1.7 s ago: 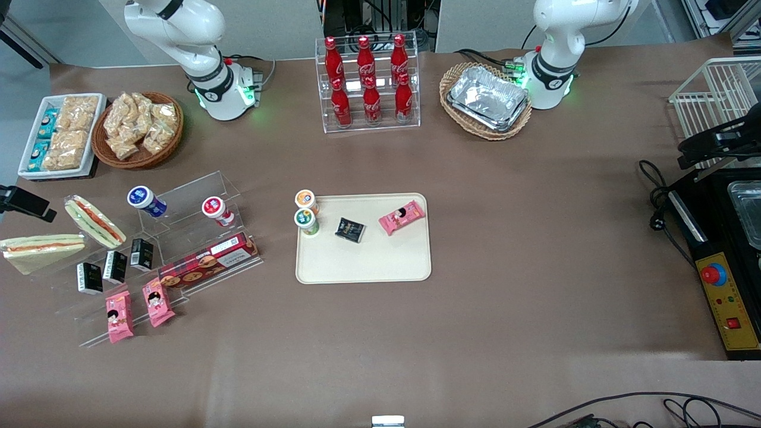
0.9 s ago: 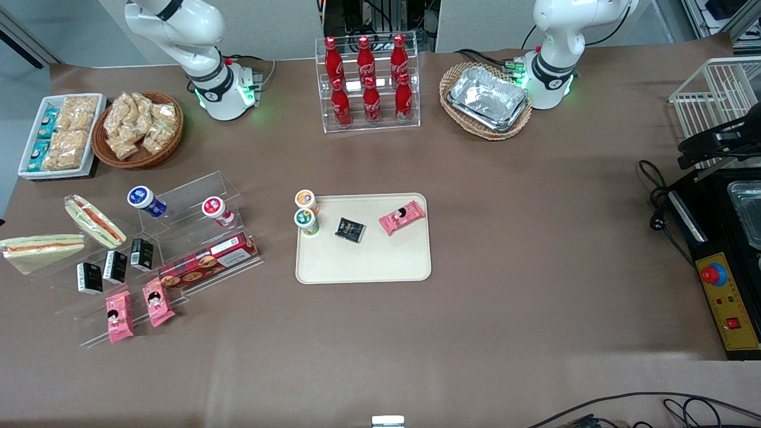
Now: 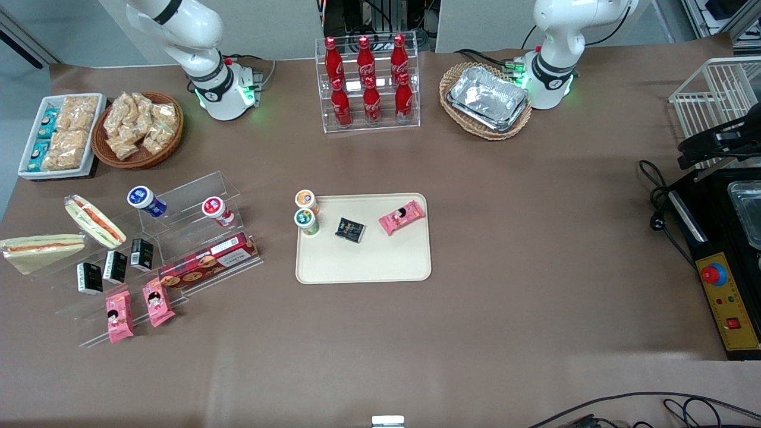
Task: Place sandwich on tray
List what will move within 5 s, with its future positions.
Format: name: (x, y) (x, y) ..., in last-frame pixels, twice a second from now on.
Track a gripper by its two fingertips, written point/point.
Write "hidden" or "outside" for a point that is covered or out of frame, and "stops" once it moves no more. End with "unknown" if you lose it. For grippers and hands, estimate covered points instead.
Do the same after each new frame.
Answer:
wrapped triangular sandwich: (39, 251) (39, 251) (39, 251) (39, 251) (39, 251) (40, 252) (37, 255) (23, 249) (26, 247) (72, 251) (157, 252)
left gripper: outside outside (10, 224)/(10, 260) (13, 226)/(14, 262) (20, 231)/(21, 267) (20, 237)/(25, 266) (13, 244)/(21, 263) outside outside (41, 239)/(49, 257) (128, 240)/(132, 259)

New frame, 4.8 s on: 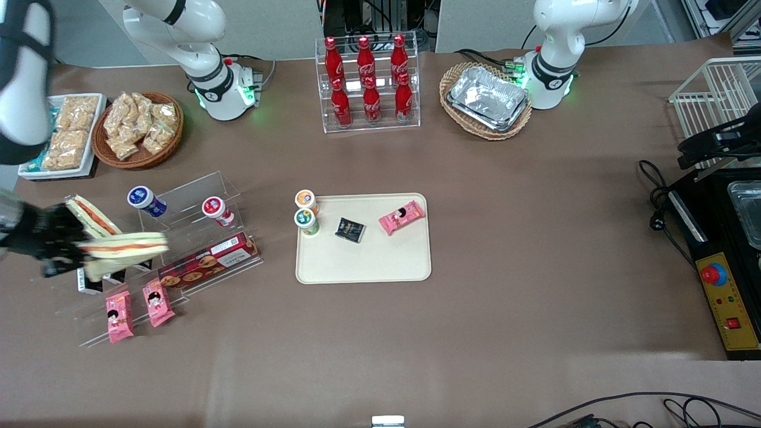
wrapped triangular sandwich: (120, 251) (211, 254) (316, 252) (361, 255) (363, 258) stops
left gripper: (90, 239)/(96, 258) (184, 242)/(186, 260) (293, 246)/(293, 260) (345, 251)/(343, 264) (348, 253)/(347, 266) (348, 254)/(347, 267) (348, 255)/(346, 271) (340, 265)/(338, 287) (301, 255)/(301, 288) (242, 249)/(250, 289) (162, 251)/(177, 283)

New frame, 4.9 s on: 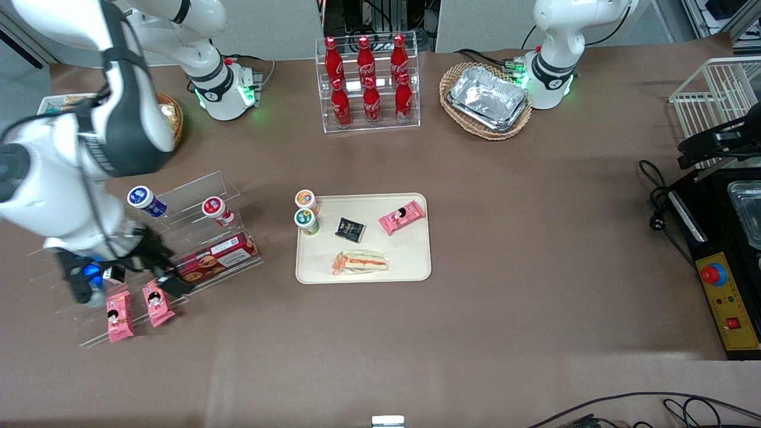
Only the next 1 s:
left gripper: (170, 257)/(188, 291) (138, 235)/(147, 259) (107, 214)/(106, 226)

